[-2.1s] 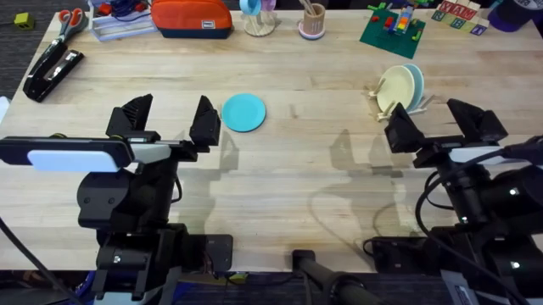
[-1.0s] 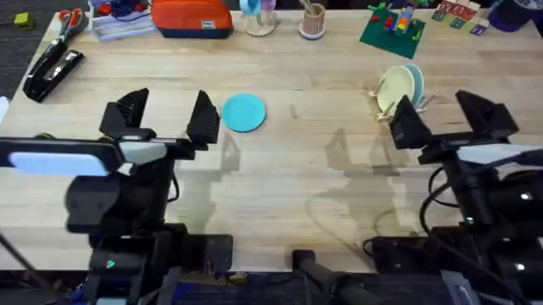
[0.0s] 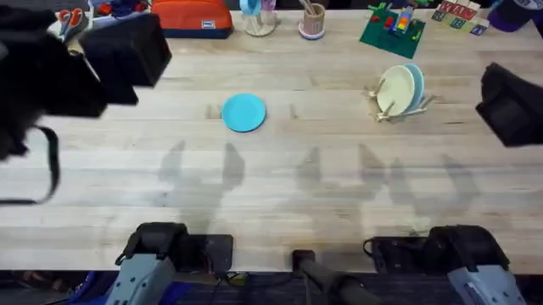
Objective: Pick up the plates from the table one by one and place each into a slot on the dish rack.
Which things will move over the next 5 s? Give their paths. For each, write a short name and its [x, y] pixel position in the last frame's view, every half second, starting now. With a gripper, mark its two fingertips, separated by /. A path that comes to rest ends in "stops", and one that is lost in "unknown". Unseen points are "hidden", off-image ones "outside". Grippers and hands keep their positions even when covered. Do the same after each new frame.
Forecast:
robot's left gripper: [52, 10]/[141, 13] outside [115, 54]/[179, 53] [122, 60]/[175, 59] [160, 60]/[160, 60] [187, 57]/[187, 57] [204, 62]/[205, 62] [211, 70]/[211, 70] [221, 88]/[221, 88] [224, 97]/[224, 97] [227, 102]/[227, 102]
robot's right gripper: [499, 66]/outside [470, 63]/[541, 55] [455, 55]/[522, 48] [460, 41]/[530, 34] stops

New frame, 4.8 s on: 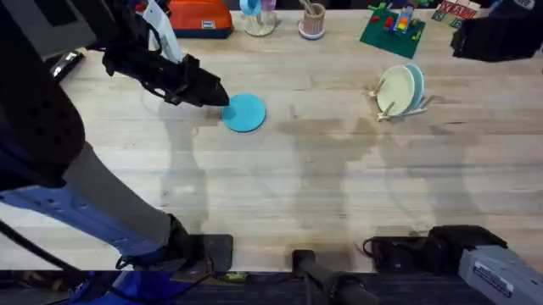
robot's left gripper: [226, 100]/[226, 100] [228, 103]/[228, 103] [230, 109]/[230, 109] stops
robot's right gripper: [461, 38]/[531, 31] [461, 38]/[531, 31] [461, 38]/[531, 31] [461, 38]/[531, 31] [460, 36]/[529, 29] [401, 36]/[440, 49] [324, 60]/[353, 77] [278, 86]/[307, 100] [255, 99]/[283, 108] [240, 96]/[269, 106] [245, 100]/[263, 106]

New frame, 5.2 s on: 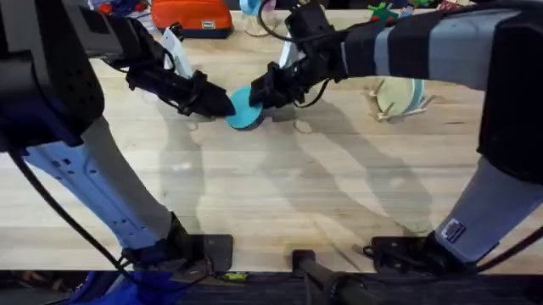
turquoise plate: [243, 107] [243, 107] [243, 110] [262, 99] [315, 72] [403, 49] [489, 42] [503, 50] [488, 54] [479, 49] [462, 50]
robot's left gripper: [232, 110]/[232, 110] [232, 111]/[232, 111] [230, 113]/[230, 113] [215, 94]/[215, 94] [181, 100]/[191, 101] [147, 103]/[199, 108] [149, 109]/[200, 113] stops
robot's right gripper: [254, 104]/[255, 104] [253, 104]/[253, 104] [252, 105]/[252, 105] [271, 101]/[271, 101] [320, 67]/[320, 67] [419, 36]/[419, 36] [513, 41]/[513, 41] [535, 50]/[535, 50] [502, 54]/[502, 54] [491, 44]/[491, 44] [475, 47]/[475, 47]

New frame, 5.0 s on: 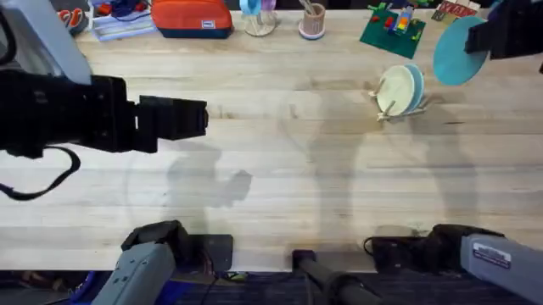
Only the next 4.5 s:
turquoise plate: [462, 50] [449, 60] [443, 65] [438, 70] [436, 70] [431, 78] [429, 80] [423, 85] [418, 87] [418, 87]
robot's right gripper: [475, 47]/[475, 47] [461, 56]/[462, 56] [454, 61]/[454, 61] [449, 64]/[449, 64] [446, 66]/[447, 66] [442, 71]/[442, 71] [438, 76]/[440, 75] [434, 76]/[444, 74] [434, 75]/[445, 74] [449, 67]/[495, 59]

